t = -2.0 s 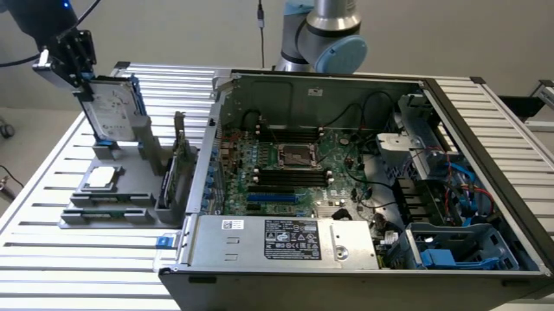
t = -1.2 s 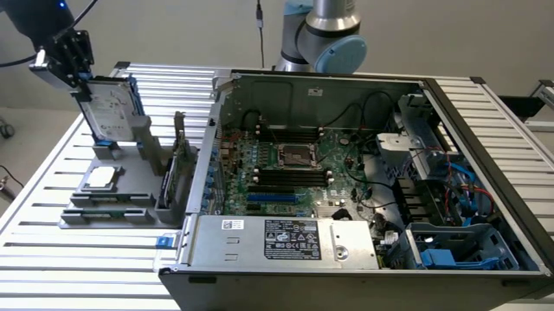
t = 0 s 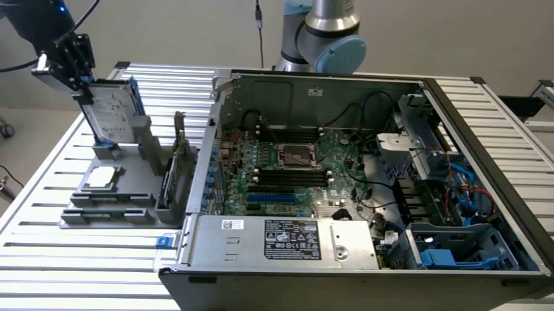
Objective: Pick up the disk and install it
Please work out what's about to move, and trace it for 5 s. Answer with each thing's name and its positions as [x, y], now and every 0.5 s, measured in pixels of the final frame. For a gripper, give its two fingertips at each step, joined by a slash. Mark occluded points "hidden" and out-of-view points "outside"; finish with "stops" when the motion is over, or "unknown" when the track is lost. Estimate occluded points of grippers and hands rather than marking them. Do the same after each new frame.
hard disk in blue caddy: [113, 112] [114, 115] [115, 118] [115, 120] [116, 122] stops
gripper: [95, 99]/[91, 106] [97, 101]/[92, 109] [98, 104]/[93, 111] [99, 106]/[95, 113] [100, 107]/[95, 115] stops

